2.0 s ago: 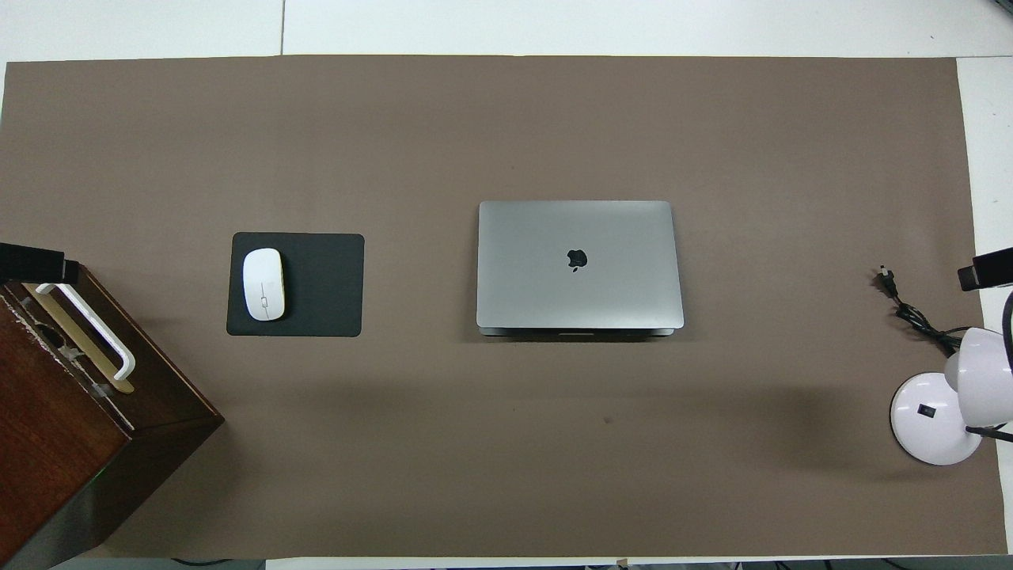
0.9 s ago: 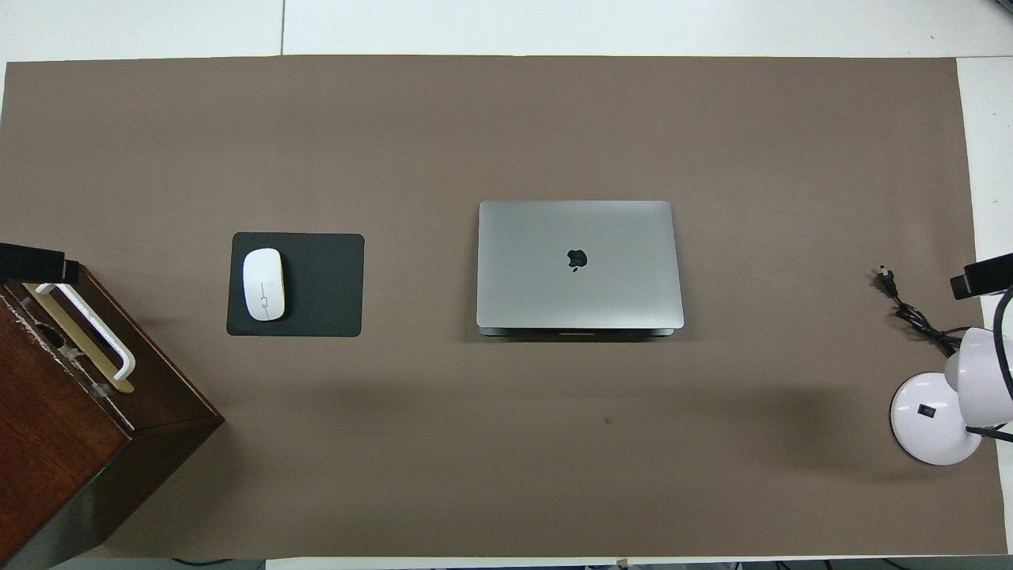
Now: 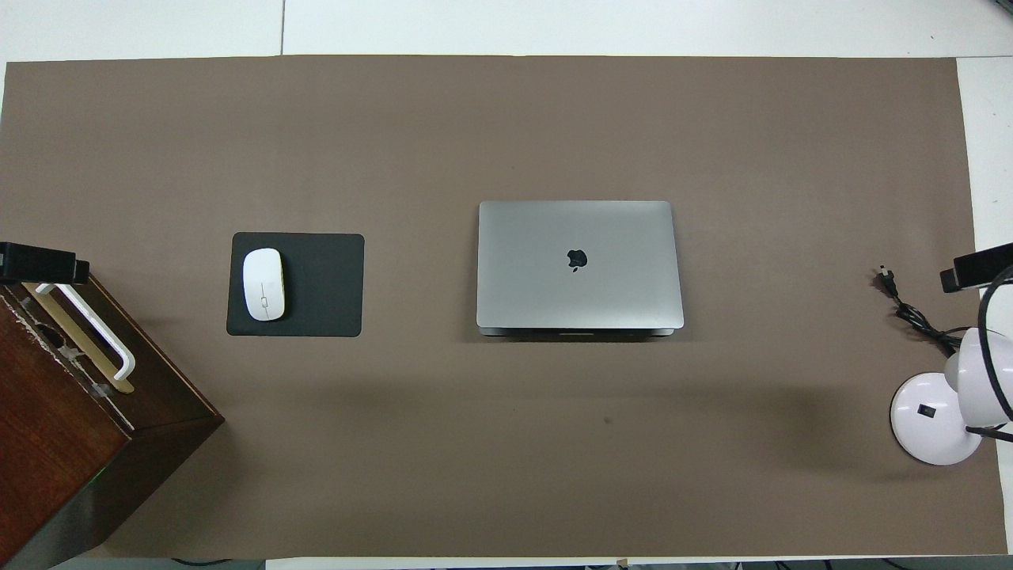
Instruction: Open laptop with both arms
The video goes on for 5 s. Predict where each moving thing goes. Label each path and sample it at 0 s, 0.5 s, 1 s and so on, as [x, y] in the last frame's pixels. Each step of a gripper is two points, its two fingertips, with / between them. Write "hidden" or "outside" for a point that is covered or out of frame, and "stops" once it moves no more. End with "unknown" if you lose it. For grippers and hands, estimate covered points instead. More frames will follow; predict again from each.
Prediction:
robot's left gripper: [77, 271]/outside [77, 270]/outside [51, 265]/[26, 264] [36, 247]/[35, 247] [105, 254]/[104, 254] [197, 267]/[196, 267] [280, 286]/[280, 286] [336, 296]/[335, 296] [396, 313]/[396, 313] [444, 334]/[444, 334] [472, 356]/[472, 355]
robot's right gripper: outside/[950, 280] [953, 282]/[880, 264] [790, 302]/[739, 259] [717, 333]/[687, 281] [685, 379]/[662, 328] [640, 393]/[623, 342] [620, 395]/[606, 346] [620, 390]/[604, 342] [628, 366]/[613, 317] [640, 349]/[624, 302] [636, 336]/[619, 288]

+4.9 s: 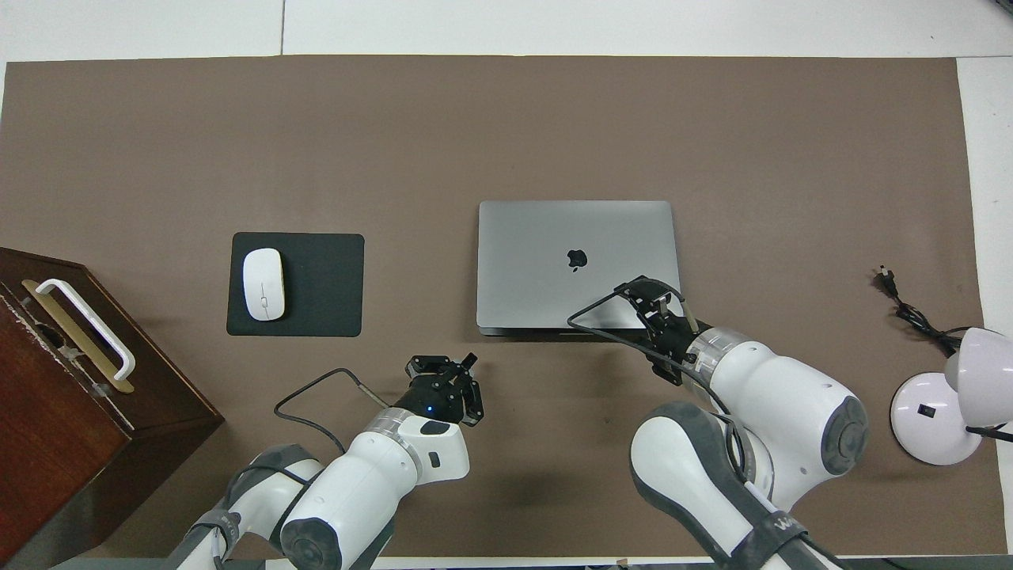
robot's left gripper: [472, 356]/[472, 355] [477, 347]/[477, 346] [486, 332]/[485, 332] stops
robot's right gripper: [635, 338]/[619, 290] [637, 327]/[621, 279] [633, 323]/[617, 275] [631, 323]/[614, 275] [629, 320]/[612, 272] [616, 315]/[598, 268] [602, 315]/[584, 266] [597, 311]/[580, 262] [587, 297]/[572, 247] [569, 279]/[555, 228] [559, 247]/[547, 193]

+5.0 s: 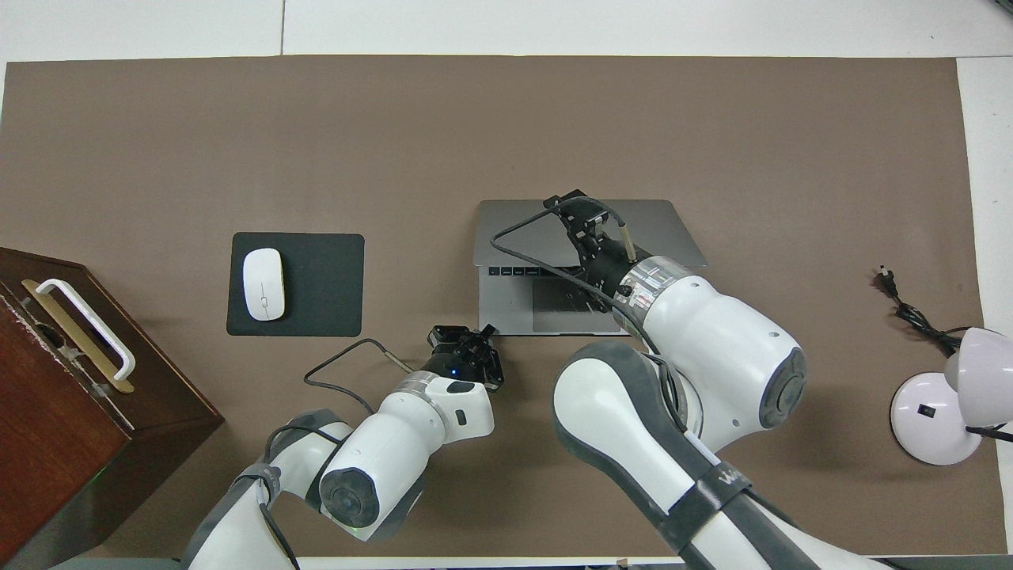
silver laptop: [584, 268] [581, 268] [584, 256] [586, 242] stops
robot's left gripper: [490, 327]/[490, 327] [490, 327]/[490, 326] [490, 327]/[490, 326] [490, 327]/[490, 326] [490, 327]/[490, 326] [490, 327]/[490, 326] [490, 327]/[489, 327] [487, 325]/[486, 325] [480, 327]/[480, 327] [456, 324]/[455, 324] [411, 317]/[410, 317]
robot's right gripper: [559, 248]/[547, 194] [570, 211]/[562, 153] [572, 185]/[565, 126] [570, 162]/[566, 101] [566, 158]/[561, 97] [550, 142]/[544, 73] [583, 67]/outside outside [859, 80]/[789, 62] outside/[930, 232] outside/[967, 261]

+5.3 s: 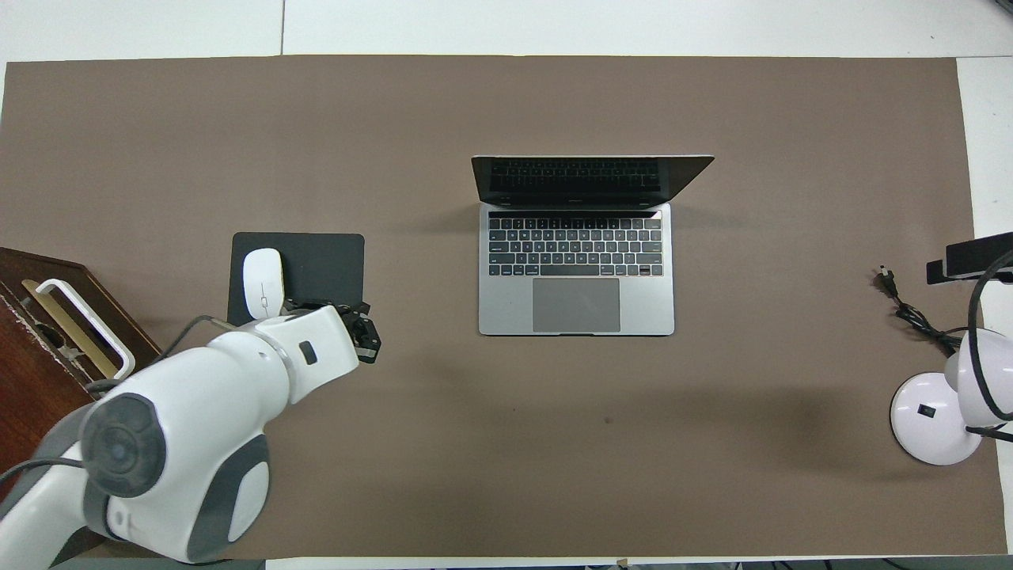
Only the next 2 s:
robot's left gripper: [368, 308]/[368, 307] [260, 301]/[259, 300] [175, 299]/[127, 285] [88, 282]/[2, 274] [60, 244]/outside
robot's right gripper: outside/[934, 272] outside/[952, 280] outside/[961, 286] outside/[952, 285] outside/[947, 285]

